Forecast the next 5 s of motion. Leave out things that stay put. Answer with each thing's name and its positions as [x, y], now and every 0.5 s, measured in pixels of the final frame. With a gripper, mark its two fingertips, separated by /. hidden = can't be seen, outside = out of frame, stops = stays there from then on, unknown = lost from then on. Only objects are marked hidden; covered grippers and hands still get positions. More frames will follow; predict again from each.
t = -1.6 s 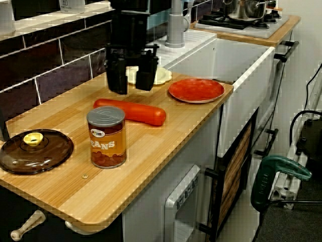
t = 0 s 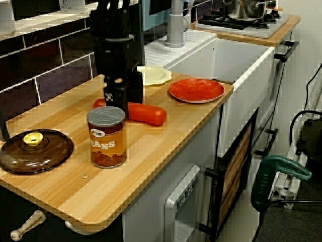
red sausage: [130, 111] [140, 101] [149, 90] [157, 75] [163, 57] [153, 67] [151, 70] [150, 72] [149, 75] stops
black robot gripper: [119, 118]/[134, 106] [129, 107]/[144, 96] [139, 96]/[154, 87] [147, 81]/[163, 73] [153, 62]/[170, 57] [144, 71]/[159, 66] [141, 72]/[158, 66] [140, 70]/[159, 62] [132, 74]/[154, 65] [119, 82]/[145, 73] [109, 89]/[138, 79]

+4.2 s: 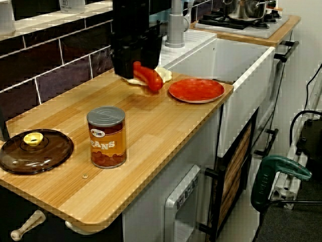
can of beans: [107, 137] [107, 137] [107, 137] [107, 137] [107, 137] [107, 137] [107, 137] [107, 137] [107, 137] [105, 130] [111, 117]
black robot gripper: [125, 78]/[149, 70] [115, 85]/[142, 76] [105, 92]/[135, 82] [94, 99]/[128, 88] [85, 108]/[122, 96] [76, 117]/[116, 104] [71, 129]/[114, 117] [72, 146]/[117, 135] [72, 163]/[120, 153] [76, 161]/[121, 148] [89, 142]/[131, 130]

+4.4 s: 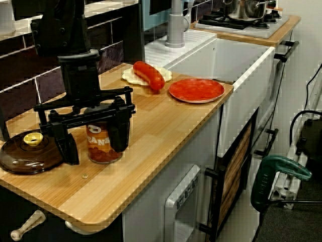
can of beans: [104, 133] [110, 120] [116, 106] [122, 97] [127, 90] [133, 84] stops
black robot gripper: [73, 164]/[119, 151] [86, 146]/[129, 133] [99, 127]/[138, 115] [109, 117]/[145, 105] [116, 112]/[150, 100] [123, 106]/[155, 96] [121, 98]/[154, 87] [120, 86]/[154, 77] [132, 66]/[164, 60] [144, 45]/[173, 43] [144, 48]/[170, 46]

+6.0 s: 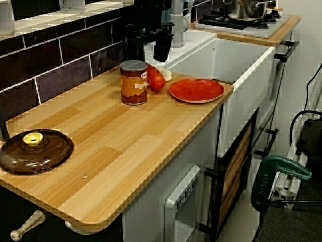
red sausage: [150, 75] [151, 75] [152, 73] [154, 67] [162, 65] [180, 69] [198, 72] [200, 73] [201, 74] [200, 78] [199, 81]
black robot gripper: [136, 65]/[160, 62] [140, 74]/[162, 70] [144, 78]/[163, 74] [147, 73]/[166, 68] [157, 71]/[174, 67] [174, 75]/[193, 71] [192, 78]/[211, 75] [195, 78]/[213, 76] [196, 80]/[215, 79] [193, 86]/[215, 84] [190, 92]/[216, 89]

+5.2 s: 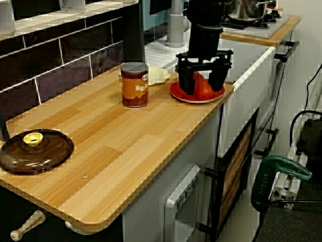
can of beans: [134, 85] [134, 85] [134, 85] [134, 85] [134, 85] [134, 85] [133, 86] [131, 90] [128, 95] [126, 99] [125, 106]
black robot gripper: [189, 94]/[216, 91] [182, 79]/[209, 75] [174, 69]/[199, 66] [165, 59]/[188, 56] [157, 62]/[175, 60] [151, 68]/[161, 66] [145, 73]/[151, 72] [140, 79]/[147, 78] [135, 85]/[143, 84] [130, 90]/[138, 89] [123, 95]/[131, 94]

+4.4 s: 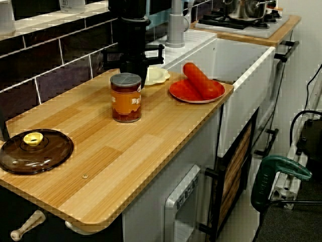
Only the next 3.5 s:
can of beans: [126, 98] [125, 105] [125, 112] [124, 115] stops
black robot gripper: [132, 89]/[139, 88] [124, 94]/[133, 93] [116, 98]/[126, 97] [120, 95]/[133, 94] [130, 87]/[149, 85] [141, 79]/[165, 76] [155, 71]/[182, 68] [173, 63]/[199, 62]

